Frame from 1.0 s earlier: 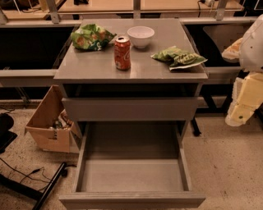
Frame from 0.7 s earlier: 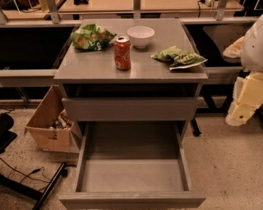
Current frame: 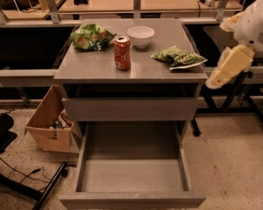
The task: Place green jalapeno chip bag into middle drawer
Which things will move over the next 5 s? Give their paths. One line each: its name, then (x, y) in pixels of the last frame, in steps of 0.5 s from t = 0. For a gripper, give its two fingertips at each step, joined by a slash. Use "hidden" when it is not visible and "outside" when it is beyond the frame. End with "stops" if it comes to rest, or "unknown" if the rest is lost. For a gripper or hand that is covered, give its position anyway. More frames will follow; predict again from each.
green jalapeno chip bag: (179, 58) (179, 58) (179, 58) (179, 58) (179, 59) (179, 59) (179, 58) (182, 55) (194, 48) (205, 57) (203, 73)
robot gripper: (221, 26)/(210, 85) (211, 8)/(196, 55) (200, 13)/(184, 47) (189, 28)/(171, 51) (182, 40)/(165, 55) (176, 47)/(164, 57) (173, 49)/(167, 56) (174, 46)/(173, 50) (184, 31)/(185, 35) (197, 38)/(199, 44) (196, 54)/(199, 61)

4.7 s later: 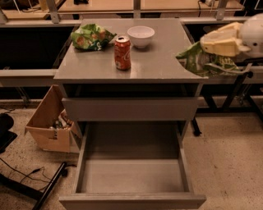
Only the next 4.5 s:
green jalapeno chip bag: (208, 60) (200, 79) (192, 97) (175, 119) (158, 141) (147, 158) (145, 161) (146, 162) (147, 170) (147, 178)
robot gripper: (201, 40)/(203, 47) (194, 61)/(196, 68) (187, 82)/(190, 89) (170, 106)/(172, 112) (153, 130)/(155, 135) (140, 148)/(142, 152) (138, 151)/(140, 155) (138, 150)/(140, 156) (142, 142)/(142, 167) (145, 135)/(144, 177)

